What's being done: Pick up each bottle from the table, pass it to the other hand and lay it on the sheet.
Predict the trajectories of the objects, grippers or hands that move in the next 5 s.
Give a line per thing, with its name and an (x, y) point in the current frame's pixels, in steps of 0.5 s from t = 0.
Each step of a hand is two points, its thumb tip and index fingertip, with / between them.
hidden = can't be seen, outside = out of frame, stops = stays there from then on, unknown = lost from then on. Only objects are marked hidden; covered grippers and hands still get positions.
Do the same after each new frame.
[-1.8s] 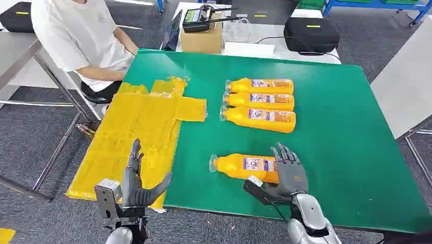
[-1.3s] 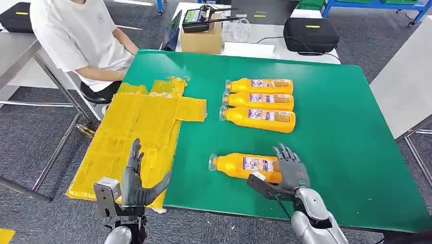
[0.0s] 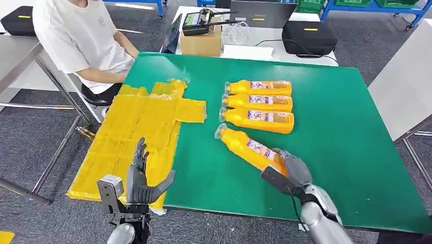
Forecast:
orange detergent bottle: (254, 149) (238, 152) (238, 144) (200, 149) (174, 156) (169, 160) (172, 157) (174, 154) (173, 154) (171, 150) (156, 140)
left robot hand: (173, 171)/(143, 138) (175, 172)/(147, 138) (186, 177)/(163, 141) (187, 175)/(172, 134) (187, 175)/(177, 131) (185, 177)/(177, 133) (187, 174)/(179, 137) (188, 171)/(181, 142) (187, 166)/(164, 140) (173, 167)/(168, 136) (160, 155)/(160, 127)
right robot hand: (266, 170)/(273, 149) (250, 182)/(261, 150) (246, 175)/(260, 142) (218, 179)/(224, 144) (198, 184)/(200, 147) (193, 189)/(194, 150) (193, 189)/(198, 144) (192, 189)/(201, 137) (215, 196)/(216, 140) (232, 203)/(236, 146) (234, 200)/(237, 143)
human hand (person's left) on the right: outside outside outside outside outside outside outside (130, 58)/(134, 61) (131, 57)/(135, 59) (138, 51)/(149, 49) (165, 24)/(173, 19)
second person's hand: outside outside outside outside outside outside outside outside outside (431, 199)/(426, 210) (429, 187)/(411, 196)

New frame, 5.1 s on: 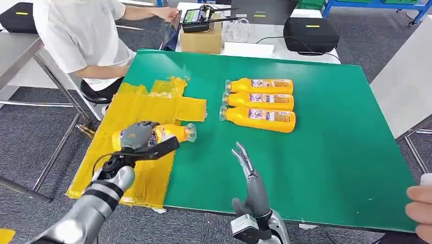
orange detergent bottle: (152, 137) (151, 138) (151, 140) (150, 143) (147, 136) (140, 110) (137, 100) stops
orange detergent bottle: (260, 119) (259, 125) (257, 144) (255, 164) (253, 178) (253, 177) (253, 177) (253, 177) (251, 171) (246, 154) (243, 143)
left robot hand: (157, 152)/(157, 124) (154, 154)/(157, 118) (151, 147)/(143, 104) (148, 139)/(130, 89) (144, 138)/(115, 80) (137, 149)/(103, 88) (135, 154)/(99, 95) (133, 160)/(97, 101) (142, 155)/(112, 100) (155, 149)/(131, 96) (163, 146)/(142, 94)
right robot hand: (234, 200)/(237, 142) (237, 197)/(242, 142) (232, 197)/(239, 143) (227, 197)/(237, 144) (227, 195)/(240, 146) (241, 191)/(253, 152) (250, 195)/(257, 158) (263, 194)/(270, 158) (266, 188)/(275, 153) (259, 173)/(266, 145) (256, 163)/(261, 140)
human hand (person's right) on the left: (130, 67)/(133, 69) (148, 49)/(152, 51) (167, 76)/(171, 83) (186, 102)/(190, 116) (181, 117)/(187, 132) (129, 97)/(136, 106) (129, 79)/(131, 90) (123, 64)/(127, 67) outside outside outside
human hand (person's left) on the right: (171, 18)/(179, 11) (163, 15)/(169, 12) (154, 34)/(162, 33) (145, 52)/(154, 54) (138, 66)/(149, 69) (138, 64)/(148, 67) (137, 58)/(145, 61) (117, 63)/(122, 69) outside outside outside

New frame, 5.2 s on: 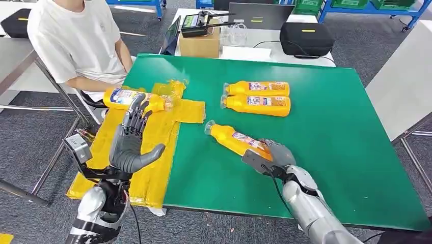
orange detergent bottle: (244, 143) (233, 150) (239, 134) (193, 149) (167, 154) (159, 148) (149, 144) (159, 147) (151, 147) (147, 147) (145, 146)
orange detergent bottle: (257, 104) (259, 104) (259, 103) (259, 103) (259, 103) (259, 103) (259, 103) (258, 113) (246, 160) (243, 170) (243, 171)
left robot hand: (163, 146)/(143, 94) (163, 146)/(141, 102) (188, 178)/(171, 132) (194, 179)/(182, 131) (190, 172)/(184, 130) (182, 165)/(179, 132) (172, 157)/(160, 128) (162, 162)/(159, 133) (151, 161)/(155, 133) (149, 151)/(144, 115) (151, 140)/(132, 92)
right robot hand: (257, 162)/(261, 140) (244, 180)/(252, 152) (244, 169)/(261, 139) (211, 184)/(221, 147) (192, 193)/(202, 148) (194, 196)/(207, 142) (223, 193)/(231, 140) (255, 189)/(254, 134) (253, 189)/(249, 135) (248, 187)/(249, 136) (242, 184)/(250, 137)
human hand (person's right) on the left: outside outside outside outside outside (138, 68)/(143, 73) (203, 71)/(213, 79) (258, 100)/(262, 112) (248, 143)/(251, 156) (186, 146)/(184, 161) (112, 138)/(103, 155)
human hand (person's left) on the right: outside outside outside outside outside outside (163, 73)/(172, 80) (166, 76)/(175, 80) (170, 80)/(179, 79) stops

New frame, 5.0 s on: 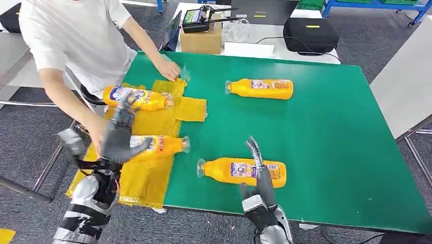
orange detergent bottle: (145, 146) (128, 114) stops
orange detergent bottle: (243, 171) (243, 171) (243, 171) (242, 163) (236, 157) (232, 151) (229, 153) (223, 155) (207, 154) (190, 153) (179, 154)
orange detergent bottle: (260, 88) (260, 88) (260, 88) (260, 88) (258, 90) (257, 90) (257, 90) (259, 89) (259, 89) (259, 88) (255, 117)
left robot hand: (151, 140)/(132, 92) (119, 133)/(85, 86) (116, 140)/(80, 92) (119, 143)/(89, 94) (138, 137)/(119, 94) (141, 135)/(123, 95) (149, 144)/(124, 105) (164, 162)/(133, 126) (179, 172)/(154, 137) (193, 181)/(175, 147) (192, 175)/(179, 142)
right robot hand: (242, 184)/(250, 137) (246, 193)/(259, 154) (257, 190)/(266, 155) (255, 179)/(265, 142) (252, 166)/(261, 136) (249, 162)/(255, 139) (246, 169)/(251, 145) (237, 179)/(246, 151) (222, 179)/(230, 148) (207, 179)/(214, 145) (199, 185)/(206, 147)
human hand (person's right) on the left: (112, 138)/(103, 155) (108, 102)/(99, 113) (113, 52)/(119, 60) outside outside outside outside outside outside (242, 68)/(252, 70) (246, 99)/(249, 105)
human hand (person's left) on the right: (169, 79)/(176, 80) (92, 57)/(91, 65) (110, 73)/(108, 82) outside outside outside outside outside outside (164, 68)/(174, 70) (166, 70)/(175, 70)

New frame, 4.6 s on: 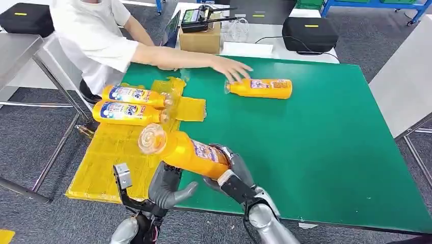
orange detergent bottle: (187, 152) (177, 154) (168, 155) (164, 155) (159, 155) (148, 144) (139, 134) (142, 135) (148, 138) (152, 140) (148, 139)
orange detergent bottle: (259, 88) (254, 124) (248, 154) (243, 162) (239, 170) stops
left robot hand: (196, 183)/(180, 150) (191, 173)/(179, 141) (185, 165)/(176, 134) (177, 167)/(166, 135) (168, 168)/(155, 137) (156, 159)/(148, 128) (146, 146)/(143, 118) (151, 148)/(152, 121) (161, 142)/(156, 109) (169, 133)/(156, 93) (165, 127)/(138, 84)
right robot hand: (205, 179)/(211, 144) (197, 187)/(205, 147) (197, 193)/(206, 149) (226, 194)/(236, 149) (255, 195)/(266, 148) (267, 193)/(276, 144) (268, 183)/(272, 135) (271, 180)/(275, 134) (268, 182)/(275, 136) (260, 184)/(273, 140) (251, 184)/(269, 148)
human hand (person's right) on the left: (242, 68)/(252, 70) (247, 106)/(249, 114) (246, 130)/(242, 141) (221, 94)/(224, 104) (197, 59)/(206, 67) (129, 48)/(136, 56) (106, 46)/(111, 50) (122, 53)/(127, 56) (121, 52)/(127, 57) (117, 62)/(122, 71) (116, 119)/(111, 134)
human hand (person's left) on the right: (164, 68)/(174, 70) (167, 70)/(176, 70) (169, 72)/(177, 71) (169, 73)/(177, 71) (169, 73)/(176, 71) (164, 72)/(171, 71) (112, 67)/(107, 72) (116, 67)/(111, 75) (120, 67)/(119, 75) (121, 68)/(121, 76) (120, 73)/(122, 79)
second person's hand: outside outside outside outside outside (400, 170)/(355, 178) (403, 166)/(363, 172) (425, 153)/(401, 160) outside outside outside

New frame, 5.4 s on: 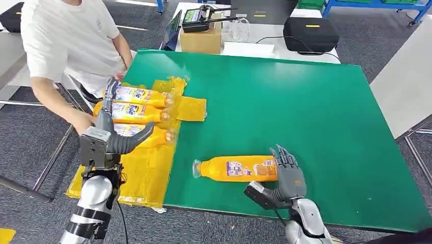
orange detergent bottle: (134, 136) (121, 129) (126, 123) stops
orange detergent bottle: (238, 169) (234, 162) (232, 158) (233, 153) (235, 148) (235, 144) (236, 139) (240, 137) (192, 159) (183, 160) (180, 158)
left robot hand: (152, 124)/(113, 78) (164, 124)/(126, 75) (169, 124)/(133, 74) (170, 125)/(136, 75) (174, 126)/(142, 76) (182, 142)/(154, 95) (187, 168)/(166, 128) (187, 172)/(167, 135) (205, 188)/(186, 151) (201, 181)/(192, 140) (199, 174)/(192, 144)
right robot hand: (257, 186)/(271, 148) (246, 181)/(254, 144) (240, 174)/(246, 139) (241, 169)/(248, 140) (245, 164)/(249, 141) (243, 166)/(252, 140) (237, 170)/(254, 138) (236, 166)/(257, 133) (206, 190)/(211, 151) (198, 192)/(200, 153) (192, 192)/(197, 154)
human hand (person's right) on the left: (101, 121)/(99, 135) (108, 113)/(107, 128) (113, 113)/(111, 128) (117, 93)/(119, 103) (124, 69)/(129, 74) (128, 65)/(132, 69) outside outside outside outside (128, 62)/(133, 62)
human hand (person's left) on the right: (120, 74)/(123, 80) (111, 63)/(126, 74) (111, 80)/(124, 83) (122, 77)/(135, 83) (115, 46)/(122, 49) (93, 3)/(92, 0) (100, 3)/(98, 0) (104, 3)/(102, 0) (103, 3)/(102, 0) (99, 4)/(98, 0) (98, 5)/(97, 0)

